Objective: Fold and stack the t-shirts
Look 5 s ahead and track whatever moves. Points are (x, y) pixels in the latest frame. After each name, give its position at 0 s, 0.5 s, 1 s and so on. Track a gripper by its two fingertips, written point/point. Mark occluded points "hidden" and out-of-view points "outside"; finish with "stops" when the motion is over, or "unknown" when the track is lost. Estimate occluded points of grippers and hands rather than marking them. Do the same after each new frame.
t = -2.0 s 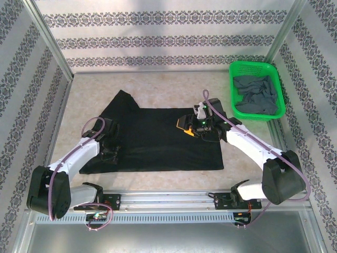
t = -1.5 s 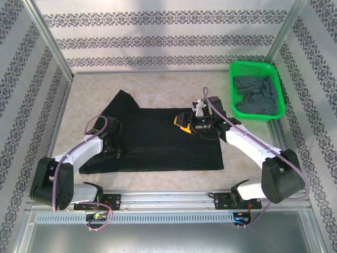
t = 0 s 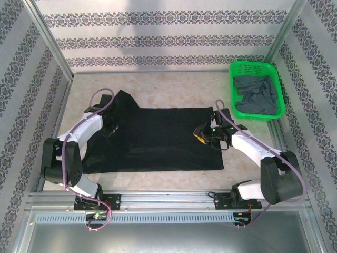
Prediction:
black t-shirt: (151, 139) (145, 141) (139, 142) (137, 143) (137, 143) (137, 143) (137, 143) (137, 143) (137, 143) (137, 143) (138, 148)
robot's left gripper: (100, 130)/(106, 127) (92, 147)/(97, 143) (74, 144)/(80, 139) (85, 99)/(91, 95) (90, 96)/(98, 94) (93, 97)/(95, 97) (90, 98)/(91, 98) (90, 97)/(90, 97) (88, 96)/(88, 96) (80, 111)/(80, 111) (71, 128)/(71, 128)
robot's right gripper: (194, 134)/(198, 137) (194, 146)/(198, 149) (181, 145)/(187, 149) (183, 103)/(188, 107) (184, 103)/(190, 107) (185, 105)/(191, 110) (197, 101)/(202, 106) (196, 106)/(202, 109) (199, 110)/(200, 110) (198, 107)/(198, 107) (203, 115)/(203, 115)

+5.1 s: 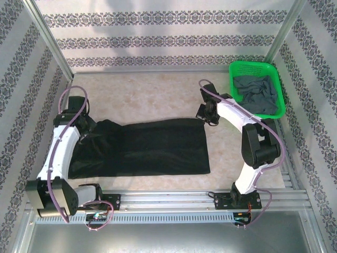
black t-shirt: (138, 149) (139, 152) (140, 154) (140, 154) (140, 155) (140, 156) (142, 156) (144, 155) (151, 145) (157, 136) (158, 134)
robot's left gripper: (69, 133)/(69, 133) (64, 155)/(64, 154) (62, 161)/(62, 160) (60, 165)/(65, 162) (83, 149)/(87, 146) (104, 151)/(107, 150) (92, 157)/(96, 155) (100, 138)/(104, 136) (116, 137)/(120, 135) (108, 117)/(114, 113) (110, 132)/(118, 131)
robot's right gripper: (204, 119)/(204, 119) (205, 136)/(206, 136) (205, 138)/(205, 138) (205, 139)/(208, 141) (195, 140)/(195, 140) (197, 149)/(198, 150) (199, 144)/(203, 147) (187, 142)/(191, 144) (194, 133)/(198, 136) (197, 110)/(202, 113) (176, 116)/(182, 119)

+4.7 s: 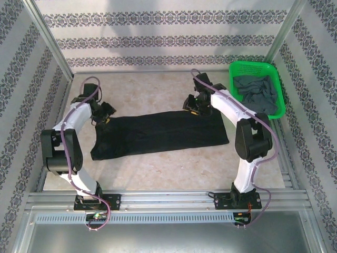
robot's left gripper: (95, 121)/(101, 118) (110, 133)/(119, 133) (119, 132)/(125, 133) (125, 134)/(125, 134) (127, 141)/(134, 141) (121, 134)/(127, 134) (134, 144)/(136, 144) (107, 143)/(116, 140) (102, 162)/(109, 158) (109, 155)/(109, 155) (113, 155)/(113, 155)
robot's right gripper: (186, 108)/(192, 111) (173, 115)/(180, 118) (173, 118)/(179, 122) (173, 119)/(179, 122) (174, 121)/(180, 125) (173, 122)/(179, 125) (172, 123)/(178, 127) (171, 122)/(177, 126) (168, 123)/(174, 127) stops

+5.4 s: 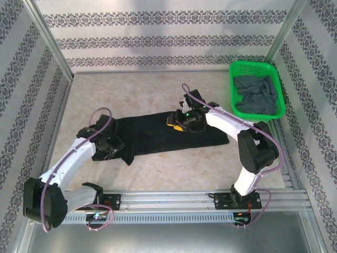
black t-shirt: (158, 134) (158, 134) (158, 134) (158, 134) (158, 134) (158, 134) (158, 134) (158, 133) (160, 131) (166, 128) (171, 126)
robot's left gripper: (96, 151)/(106, 147) (94, 144)/(99, 141) (95, 147)/(100, 145) (98, 144)/(100, 143) (98, 142)/(98, 142) (95, 135)/(95, 135) (93, 128)/(93, 128) (83, 128)/(90, 125) (107, 140)/(112, 137) (121, 107)/(124, 104) (147, 85)/(152, 82)
robot's right gripper: (168, 124)/(174, 127) (164, 121)/(170, 124) (165, 121)/(170, 124) (164, 120)/(170, 123) (164, 119)/(170, 123) (165, 120)/(171, 123) (167, 121)/(173, 125) (190, 121)/(191, 121) (206, 119)/(207, 119) (208, 149)/(209, 149) (174, 159)/(177, 161)

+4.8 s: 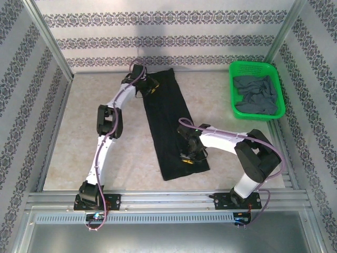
black t-shirt: (172, 126) (170, 125) (170, 125) (170, 125) (167, 126) (166, 119) (165, 108) (165, 106) (165, 106) (165, 104) (162, 119)
robot's left gripper: (144, 88)/(147, 86) (136, 87)/(143, 82) (133, 154)/(142, 152) (140, 171)/(146, 169) (142, 169)/(142, 169) (140, 151)/(140, 151) (135, 115)/(135, 115) (132, 112)/(139, 107) (128, 141)/(135, 134) (139, 130)/(139, 130) (134, 146)/(134, 146)
robot's right gripper: (186, 161)/(187, 162) (182, 144)/(188, 148) (196, 167)/(204, 170) (193, 170)/(198, 172) (191, 171)/(191, 171) (187, 157)/(188, 157) (183, 114)/(183, 114) (180, 100)/(187, 106) (189, 133)/(196, 140) (184, 131)/(184, 132) (186, 149)/(186, 149)

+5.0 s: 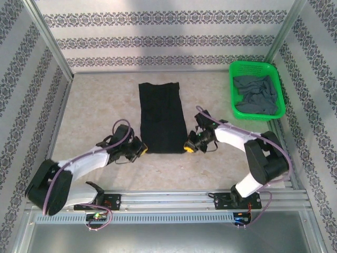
black t-shirt: (162, 119) (164, 130) (166, 114) (166, 108) (166, 108) (164, 105) (128, 99) (113, 95) (105, 92) (101, 91) (101, 91)
robot's left gripper: (134, 145)/(134, 145) (128, 149)/(128, 149) (129, 99)/(130, 99) (125, 101)/(132, 95) (145, 128)/(153, 120) (159, 120)/(160, 117) (104, 112)/(104, 112) (78, 115)/(78, 115) (92, 105)/(92, 105) (87, 112)/(92, 97) (64, 124)/(80, 109)
robot's right gripper: (186, 149)/(186, 149) (187, 154)/(187, 155) (185, 96)/(186, 96) (181, 81)/(187, 87) (193, 119)/(198, 125) (194, 119)/(199, 125) (196, 118)/(201, 124) (193, 117)/(198, 123) (187, 114)/(192, 120) (184, 106)/(188, 113) (202, 100)/(214, 110)

